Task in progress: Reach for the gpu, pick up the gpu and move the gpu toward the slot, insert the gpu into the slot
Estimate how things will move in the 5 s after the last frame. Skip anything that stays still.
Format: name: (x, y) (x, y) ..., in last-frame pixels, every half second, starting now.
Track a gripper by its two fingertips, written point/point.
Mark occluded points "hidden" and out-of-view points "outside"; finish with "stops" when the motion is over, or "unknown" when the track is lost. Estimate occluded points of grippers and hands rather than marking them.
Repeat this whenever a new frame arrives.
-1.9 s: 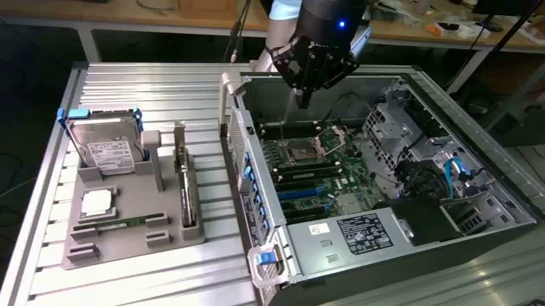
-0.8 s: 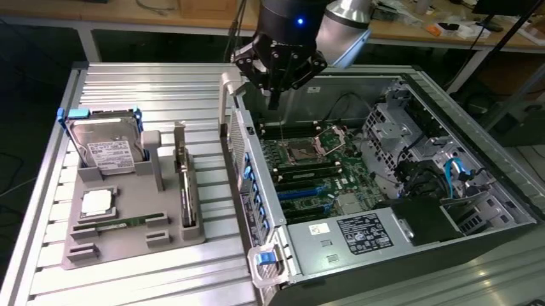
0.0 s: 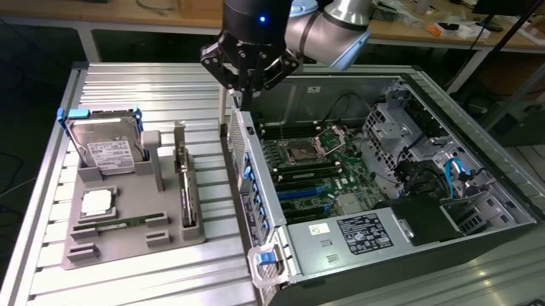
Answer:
gripper: (246, 106)/(246, 106) (230, 107)/(230, 107) (219, 107)/(219, 107) (209, 108)/(209, 108) (200, 108)/(199, 108) (190, 109)/(190, 109) (180, 109)/(180, 109) (172, 110)/(172, 110) (172, 110)/(172, 110) (177, 110)/(167, 110) (183, 109)/(159, 110)

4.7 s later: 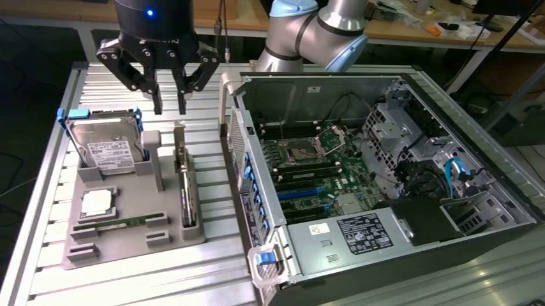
gripper: (181, 109)/(162, 110) (185, 110)/(156, 110) (185, 111)/(156, 112) (185, 114)/(157, 115) (186, 122)/(158, 125) (186, 130)/(159, 133) (187, 136)/(159, 139) (187, 143)/(160, 146) (190, 148)/(163, 151) (192, 151)/(166, 155) (193, 155)/(167, 159)

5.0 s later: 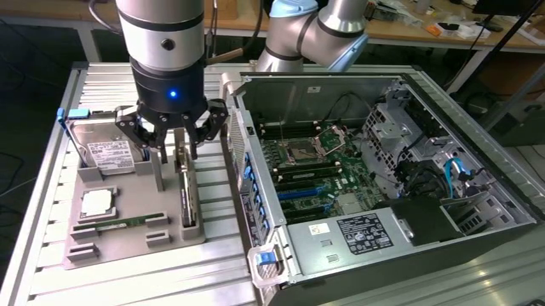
gripper: (193, 155)/(167, 159) (194, 160)/(168, 164) (194, 164)/(169, 168) (194, 168)/(169, 172) (195, 173)/(170, 177) (195, 177)/(171, 181) (196, 180)/(172, 183) (196, 182)/(172, 186) stops

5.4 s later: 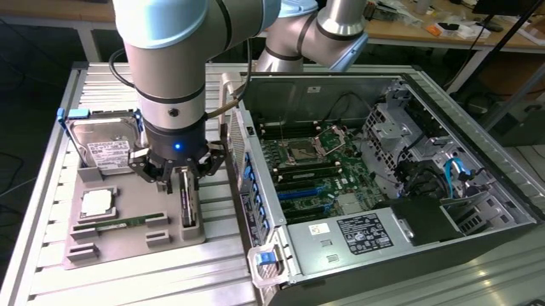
graphics card: (185, 182) (184, 182) (184, 182) (184, 182) (184, 180) (183, 178) (183, 176) (183, 174) (182, 173) (182, 171) (182, 167)
gripper: (196, 185)/(173, 189) (190, 187)/(179, 188) (190, 187)/(179, 188) (190, 187)/(180, 188) (190, 184)/(179, 186) (190, 181)/(179, 183) (189, 179)/(178, 180) (189, 177)/(178, 179) (189, 175)/(178, 177) (189, 174)/(178, 176) (189, 171)/(178, 172)

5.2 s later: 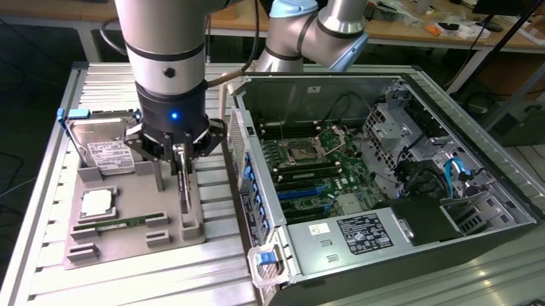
graphics card: (181, 166) (181, 159) (180, 153) (179, 146) (179, 138) (178, 131) (177, 122) (177, 115) (177, 108) (181, 107) (187, 105)
gripper: (189, 168)/(177, 170) (188, 162)/(177, 163) (187, 153)/(175, 155) (187, 146)/(174, 147) (186, 138)/(173, 139) (185, 128)/(172, 129) (184, 120)/(171, 120) (184, 112)/(170, 112) (184, 105)/(169, 106) (188, 104)/(174, 105) (194, 104)/(180, 105)

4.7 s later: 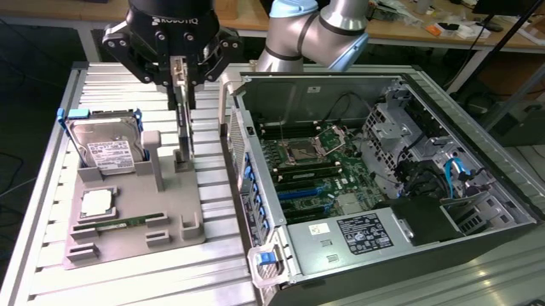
graphics card: (183, 106) (189, 105) (195, 103) (201, 102) (208, 101) (216, 101) (225, 100) (232, 100) (239, 100) (246, 100) (253, 100)
gripper: (191, 104)/(177, 105) (197, 104)/(183, 104) (202, 103)/(189, 103) (207, 98)/(193, 99) (214, 98)/(200, 98) (223, 97)/(210, 98) (232, 97)/(219, 97) (239, 97)/(226, 97) (245, 97)/(232, 96) (252, 96)/(239, 96) (259, 96)/(247, 96)

